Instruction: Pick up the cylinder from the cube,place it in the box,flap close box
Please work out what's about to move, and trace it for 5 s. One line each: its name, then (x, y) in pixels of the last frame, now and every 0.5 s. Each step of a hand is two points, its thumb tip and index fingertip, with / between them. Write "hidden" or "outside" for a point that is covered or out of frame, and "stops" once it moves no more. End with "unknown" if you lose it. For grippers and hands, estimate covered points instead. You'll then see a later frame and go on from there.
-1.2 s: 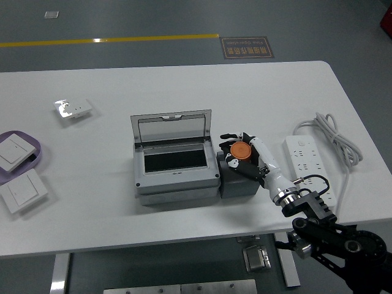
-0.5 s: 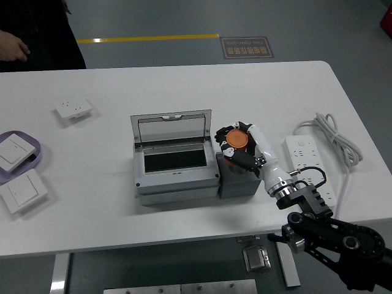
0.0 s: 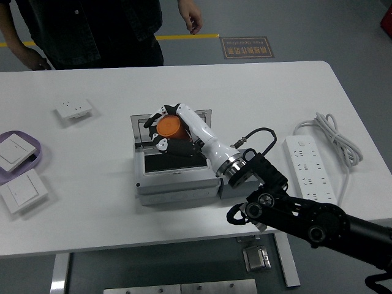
orange cylinder: (173, 130) (161, 151) (169, 155) (170, 155) (170, 163) (179, 165) (187, 165) (195, 165) stops
transparent box lid: (171, 127) (171, 127) (171, 127) (171, 127) (171, 127) (172, 128) (172, 131) (171, 135) (178, 156) stops
white and black robot hand: (154, 137)/(145, 126) (146, 162)/(138, 153) (156, 165)/(147, 149) (154, 164)/(149, 143) (145, 157)/(147, 128) (147, 115)/(154, 85) (154, 120)/(159, 95) (161, 139)/(164, 119) (165, 153)/(167, 134) (228, 90)/(233, 76) (322, 73)/(322, 53)
human hand on the left: (50, 69)/(44, 71) (86, 54)/(83, 60) (126, 83)/(113, 104) (145, 113)/(130, 145) (150, 114)/(133, 148) (152, 113)/(133, 148) (152, 113)/(133, 148) (151, 114)/(133, 148) (138, 108)/(117, 132) (42, 45)/(40, 50) outside
human hand on the right: (190, 30)/(194, 34) (183, 98)/(201, 113) (189, 114)/(215, 138) (188, 112)/(213, 136) (187, 111)/(214, 134) (190, 106)/(213, 137) (191, 106)/(214, 134) (192, 107)/(216, 127) (195, 107)/(217, 123) (148, 61)/(164, 64) outside

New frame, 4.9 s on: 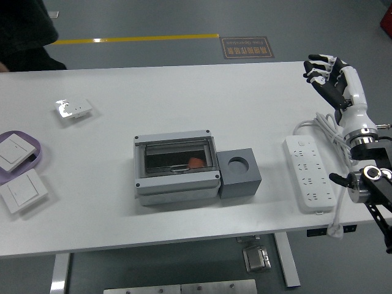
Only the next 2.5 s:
white and black robot hand: (309, 76)/(309, 57) (375, 61)/(375, 37) (386, 63)/(386, 38) (391, 66)/(390, 44) outside (388, 66)/(390, 43)

